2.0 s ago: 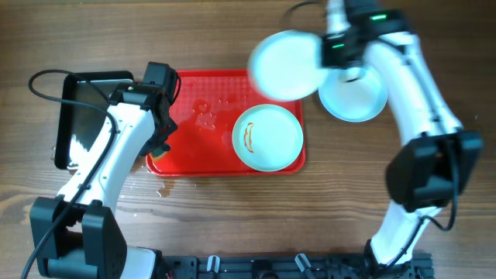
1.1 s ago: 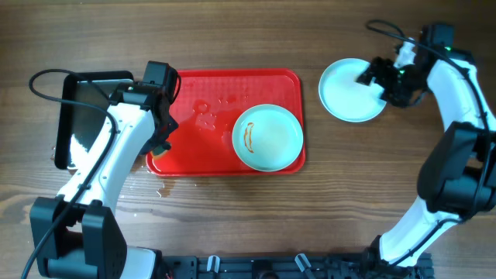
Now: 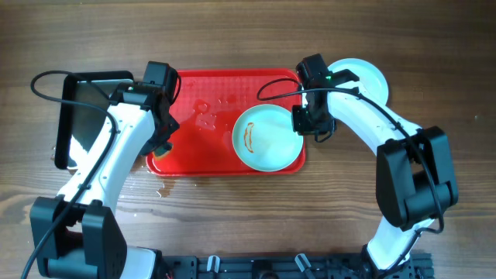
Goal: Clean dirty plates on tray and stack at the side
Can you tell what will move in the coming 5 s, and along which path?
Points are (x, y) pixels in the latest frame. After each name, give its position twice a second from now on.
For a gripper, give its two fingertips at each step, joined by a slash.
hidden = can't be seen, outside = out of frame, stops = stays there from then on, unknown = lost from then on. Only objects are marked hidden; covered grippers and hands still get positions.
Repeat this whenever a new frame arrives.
light blue plate: (267, 137) (267, 137) (254, 138) (239, 134) (225, 133) (208, 134) (201, 135) (198, 138) (200, 139) (207, 137) (213, 133)
green and orange sponge: (160, 150) (163, 148) (163, 148) (164, 147) (175, 145) (192, 143) (196, 141) hidden hidden (196, 130) (208, 133)
robot's left gripper: (152, 140)/(152, 140) (154, 140)/(154, 140) (154, 140)/(154, 139) (154, 139)/(154, 139) (176, 127)/(176, 127) (191, 131)/(191, 131) (200, 137)/(200, 137) (162, 140)/(162, 140) (170, 111)/(170, 111) (194, 123)/(194, 123) (208, 126)/(208, 126)
robot's right gripper: (301, 131)/(308, 131) (299, 135)/(303, 135) (286, 137)/(289, 137) (275, 137)/(279, 138) (241, 130)/(241, 130) (234, 131)/(234, 131) (235, 133)/(235, 133) (229, 137)/(230, 137) (234, 136)/(234, 136) (242, 135)/(242, 135) (248, 131)/(248, 131)

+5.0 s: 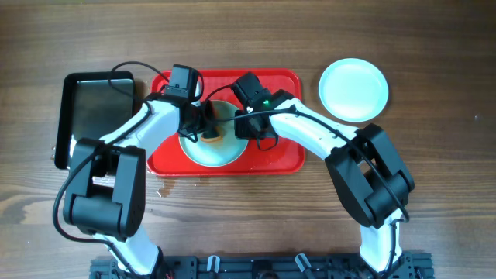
light blue plate: (213, 133) (208, 136) (211, 134) (214, 133) (210, 133) (210, 132) (237, 111) (267, 85) (252, 94) (242, 113) (241, 125)
green and orange sponge: (208, 133) (191, 137) (188, 130) (202, 135) (195, 140) (175, 133) (174, 133) (181, 137) (181, 137) (182, 136) (199, 131)
robot's left gripper: (208, 126)/(208, 126) (178, 135)/(178, 135) (170, 114)/(171, 114) (203, 129)/(203, 129) (185, 142)/(185, 142) (161, 128)/(161, 128) (170, 129)/(170, 129) (174, 130)/(175, 130) (174, 130)/(175, 129) (175, 131)/(175, 131) (197, 121)/(197, 121)
robot's right gripper: (248, 131)/(248, 131) (244, 134)/(244, 134) (249, 131)/(249, 131) (249, 131)/(250, 131) (249, 131)/(249, 131) (245, 132)/(246, 132) (268, 115)/(269, 115) (293, 66)/(294, 66) (273, 75)/(273, 75) (282, 92)/(282, 92) (274, 119)/(274, 119)

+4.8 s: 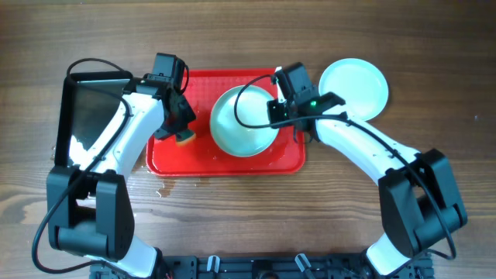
light blue plate: (244, 121) (237, 130) (232, 135) (221, 136) (214, 136) (213, 136) (212, 136) (220, 132) (231, 126) (234, 123) (229, 125)
green and orange sponge: (184, 135) (222, 126) (226, 136) hidden hidden hidden (186, 128) (196, 134) (209, 140) (225, 136) (221, 135)
robot's left gripper: (177, 126)/(177, 126) (219, 117)/(219, 117) (221, 130)/(221, 130) (200, 137)/(200, 137) (169, 120)/(169, 120) (166, 110)/(166, 110) (178, 119)/(178, 119) (196, 120)/(196, 120) (214, 136)/(214, 136) (221, 127)/(221, 127) (222, 131)/(222, 131)
robot's right gripper: (275, 111)/(276, 111) (271, 126)/(271, 126) (266, 131)/(266, 131) (267, 135)/(268, 135) (271, 134)/(271, 134) (247, 122)/(265, 121) (238, 133)/(248, 132) (245, 132)/(246, 132) (253, 128)/(254, 127) (266, 121)/(267, 121) (261, 125)/(262, 125)

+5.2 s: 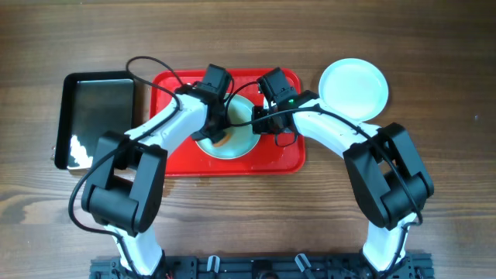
light blue plate: (227, 126) (227, 127) (252, 109) (291, 78) (322, 72) (353, 67) (373, 77) (370, 89) (359, 90) (353, 90) (353, 90)
green and orange sponge: (218, 136) (203, 135) hidden (182, 131) (182, 131) (182, 132) (183, 131) (183, 131) (184, 130) hidden (109, 135)
robot's left gripper: (209, 132)/(209, 132) (177, 130)/(177, 130) (165, 116)/(165, 116) (174, 122)/(174, 122) (174, 122)/(174, 122) (173, 123)/(174, 123) (175, 120)/(175, 120) (174, 121)/(175, 120) (176, 120)/(176, 120) (150, 115)/(150, 115) (101, 123)/(102, 122)
robot's right gripper: (260, 126)/(260, 126) (256, 130)/(256, 130) (283, 95)/(283, 95) (297, 62)/(298, 62) (288, 67)/(288, 67) (364, 64)/(364, 64) (398, 82)/(406, 86) (386, 78)/(403, 85) (414, 89)/(414, 89) (375, 63)/(375, 64) (268, 98)/(269, 98)

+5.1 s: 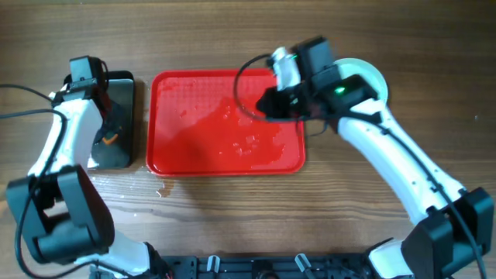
green and orange sponge: (109, 135) (93, 152) hidden hidden hidden hidden hidden hidden hidden hidden hidden
robot's left gripper: (96, 127)/(96, 127) (79, 148)/(103, 121) (91, 145)/(116, 109) (94, 154)/(120, 117) stops
robot's right gripper: (255, 109)/(255, 109) (249, 124)/(250, 124) (278, 135)/(278, 135) (296, 176)/(337, 167) (289, 171)/(331, 166) (290, 147)/(325, 137) (327, 142)/(359, 135) (335, 147)/(365, 141) (334, 150)/(372, 139) (347, 145)/(391, 138) (348, 145)/(391, 138)

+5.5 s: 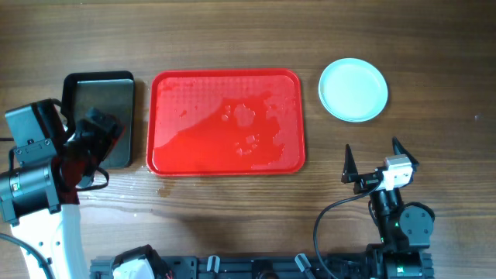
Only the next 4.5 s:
robot's left gripper: (95, 154)/(120, 118) (86, 157)/(114, 121) (136, 148)/(169, 137) (141, 140)/(174, 141) (127, 139)/(162, 137) (133, 146)/(171, 145) (126, 148)/(168, 148) stops

